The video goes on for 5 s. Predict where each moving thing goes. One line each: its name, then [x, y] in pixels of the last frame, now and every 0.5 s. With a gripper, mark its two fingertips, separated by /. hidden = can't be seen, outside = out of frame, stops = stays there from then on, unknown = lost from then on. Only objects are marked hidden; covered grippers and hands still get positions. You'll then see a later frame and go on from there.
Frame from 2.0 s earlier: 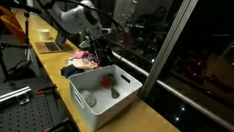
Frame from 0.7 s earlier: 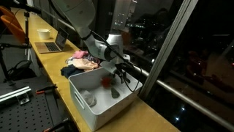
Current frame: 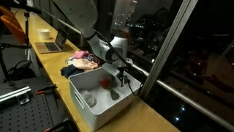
red and green plush toy: [110, 87] [108, 86] [107, 84] [106, 84] [105, 85] [104, 84] [101, 74] [99, 65] [93, 59] [87, 54] [74, 74]
gripper: [122, 87]/[114, 81] [119, 77]/[111, 72] [115, 75]/[108, 70] [112, 82]/[105, 75] [107, 89]/[101, 82] [105, 88]/[102, 86] [102, 88]/[102, 88] [101, 74]/[101, 74] [92, 48]/[92, 48] [87, 49]/[87, 49] [85, 57]/[81, 57]

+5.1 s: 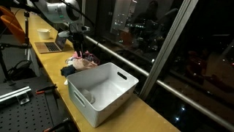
pink garment: [84, 56] [84, 56] [84, 56] [84, 56] [84, 56] [84, 58] [85, 59] [85, 59] [85, 59] [84, 55] [89, 47]
navy garment: [72, 72] [72, 72] [72, 72] [72, 72] [72, 72] [71, 72] [71, 73] [70, 73] [69, 75] stops
gripper: [84, 58]/[80, 57] [81, 57]/[75, 56] [84, 51]/[78, 50] [86, 48]/[79, 48] [86, 50]/[80, 49] [84, 61]/[78, 59] [83, 70]/[77, 66] [82, 69]/[80, 67] [81, 66]/[81, 66] [82, 59]/[82, 59] [86, 49]/[86, 49]

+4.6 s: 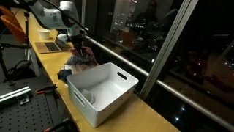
pink garment: [84, 54] [90, 45] [103, 41] [113, 31] [120, 26] [129, 26] [123, 41] [118, 54] [108, 69] [104, 79] [103, 86]
grey patterned garment: [80, 62] [83, 55] [91, 49] [96, 44] [100, 43] [106, 44] [109, 59] [107, 71] [102, 85] [100, 91] [99, 94]
gripper: [82, 58]/[82, 58] [87, 46]/[87, 46] [97, 33]/[97, 33] [104, 17]/[104, 17] [109, 9]/[109, 9] [118, 4]/[118, 4] [119, 31]/[119, 31] [115, 47]/[115, 47] [112, 54]/[109, 53] [113, 56]/[106, 53] [102, 48]/[94, 47]

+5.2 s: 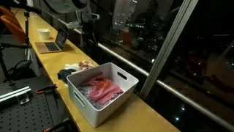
peach garment: [84, 67] [84, 67] [84, 68] [84, 68] [84, 69] [84, 68] [85, 67] [86, 64] [89, 60] [92, 55] [92, 60]
gripper: [97, 49]/[89, 48] [92, 57]/[84, 57] [92, 64]/[84, 64] [93, 71]/[86, 70] [92, 73]/[84, 71] [90, 73]/[86, 72] [89, 72]/[88, 71] [88, 66]/[88, 66] [92, 59]/[92, 59] [98, 54]/[98, 54] [99, 61]/[99, 61]

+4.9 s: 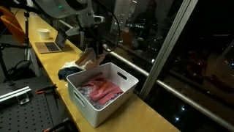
peach garment: [91, 59] [93, 60] [95, 53] [96, 49] [98, 49] [99, 60] [101, 73] [104, 81] [106, 91] stops
gripper: [99, 60]/[99, 60] [99, 63]/[99, 63] [104, 56]/[104, 56] [105, 51]/[105, 51] [106, 43]/[106, 43] [107, 44]/[107, 44] [107, 65]/[107, 65] [112, 69]/[111, 68] [114, 67]/[107, 66] [104, 63]/[96, 62] [90, 54]/[82, 53]

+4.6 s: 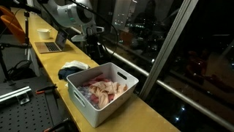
navy garment: [71, 74] [71, 74] [71, 74] [71, 74] [71, 75] [71, 74] [78, 66] [84, 59] [90, 57] [96, 68] [98, 73]
white cloth: [75, 66] [75, 66] [75, 67] [76, 67] [77, 68] [78, 67] [89, 57] [98, 47] [106, 43] [112, 54] [113, 59]
gripper: [101, 60]/[93, 59] [87, 55]/[80, 54] [81, 66]/[75, 63] [79, 77]/[73, 72] [77, 77]/[75, 75] [77, 75]/[76, 75] [84, 65]/[84, 65] [92, 56]/[92, 56] [98, 53]/[98, 53] [103, 64]/[103, 64] [105, 70]/[104, 69]

